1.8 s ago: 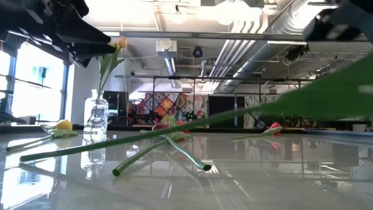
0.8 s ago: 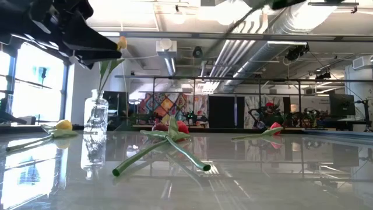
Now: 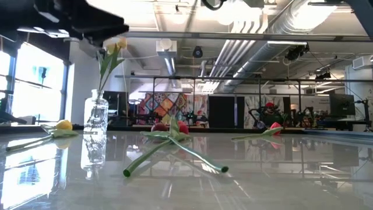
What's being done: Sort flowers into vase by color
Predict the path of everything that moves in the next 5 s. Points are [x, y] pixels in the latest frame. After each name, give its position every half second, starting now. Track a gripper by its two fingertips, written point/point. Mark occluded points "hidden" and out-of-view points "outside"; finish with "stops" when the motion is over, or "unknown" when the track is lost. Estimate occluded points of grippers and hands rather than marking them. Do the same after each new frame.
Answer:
yellow tulip: [190, 12] [187, 20] [186, 19] [190, 30] [198, 32] [198, 32] [192, 38] [187, 28] [151, 21] [115, 14] [70, 6]
robot's left gripper: [128, 26]/[124, 20] [136, 10]/[133, 3] [171, 7]/outside [203, 1]/outside [205, 0]/[205, 0] outside [200, 4]/[200, 4] outside outside outside outside
robot's right gripper: outside outside outside outside outside outside outside outside outside outside outside/[248, 7]

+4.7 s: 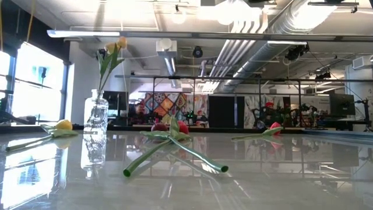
yellow tulip: [100, 12] [57, 3] [73, 9] [83, 15] [94, 15] [106, 31] [109, 43] [109, 58] [108, 68] stops
robot's left gripper: outside outside outside outside [100, 8]/[100, 8] [109, 31]/[109, 31] [112, 41]/[112, 41] [110, 54]/[111, 54] [103, 66]/[107, 65] [97, 63]/[102, 60] [91, 67]/[95, 65]
robot's right gripper: outside outside/[222, 15] [146, 26]/[150, 35] [139, 72]/[146, 79] [140, 73]/[145, 79] [143, 78]/[148, 83] [148, 89]/[153, 93] [149, 90]/[154, 94] [153, 99]/[158, 102] [158, 105]/[163, 108] [178, 127]/[183, 129]

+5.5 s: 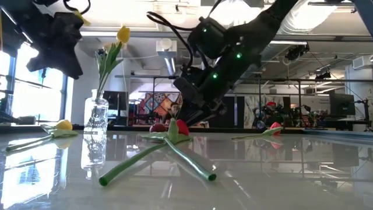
yellow tulip: [51, 134] [51, 134] [51, 134] [52, 134] [55, 134] [62, 134] [86, 119] [120, 63] [129, 22] [112, 11] [106, 19]
robot's left gripper: [78, 77]/[81, 75] [45, 94]/[51, 92] [30, 126]/[39, 125] [42, 136]/[51, 135] [50, 137]/[58, 136] [57, 143]/[59, 143] [76, 124]/[76, 124] [123, 68]/[123, 68] [144, 10]/[144, 10] outside [106, 26]/[106, 26]

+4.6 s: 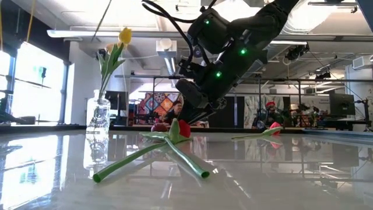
yellow tulip: [106, 12] [106, 20] [105, 30] [107, 43] [106, 53] [104, 63] [103, 71] stops
red tulip: [180, 143] [177, 144] [177, 144] [176, 144] [176, 144] [176, 144] [176, 143] [172, 140] [153, 135] stops
mauve tulip: [149, 146] [146, 148] [146, 148] [146, 148] [146, 148] [146, 148] [145, 147] [136, 141] [121, 135] stops
robot's left gripper: outside [107, 26]/[107, 26] [107, 36]/[107, 36] [110, 43]/[110, 43] [110, 57]/[110, 57] [97, 53]/[101, 53] [99, 60]/[108, 61] [96, 53]/[101, 52] [94, 49]/[95, 45] [99, 57]/[98, 53] [100, 64]/[99, 60]
robot's right gripper: [178, 127]/[183, 126] [175, 125]/[181, 124] [175, 128]/[181, 128] [171, 125]/[176, 124] [171, 125]/[176, 124] [173, 128]/[178, 126] [175, 130]/[181, 129] [194, 133]/[201, 134] [261, 118]/[266, 115] [342, 108]/[343, 105] outside

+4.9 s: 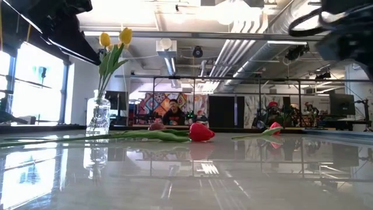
dark pink tulip: hidden hidden hidden hidden hidden [350, 65] [301, 21] [256, 5] [227, 12] [211, 20] [188, 29]
robot's left gripper: [101, 63]/[99, 59] [100, 64]/[99, 61] [102, 63]/[102, 60] [103, 62]/[103, 59] [105, 60]/[105, 56] [111, 51]/[110, 44] [115, 41]/[112, 33] [117, 32]/[114, 26] [140, 8]/[137, 4] outside outside
robot's right gripper: outside outside outside outside outside outside [319, 19]/[319, 20] outside outside outside outside

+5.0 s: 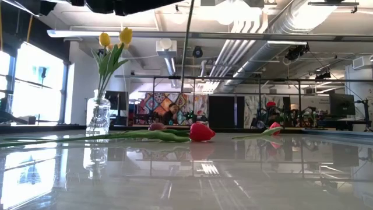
dark pink tulip: [188, 29] [171, 25] [179, 28] [180, 35] [182, 38] [175, 37] [174, 39] [174, 40] [163, 35] [120, 23] hidden
robot's right gripper: outside outside outside outside outside outside outside outside [286, 9]/[289, 13] [274, 63]/[276, 63] [240, 95]/[242, 98]

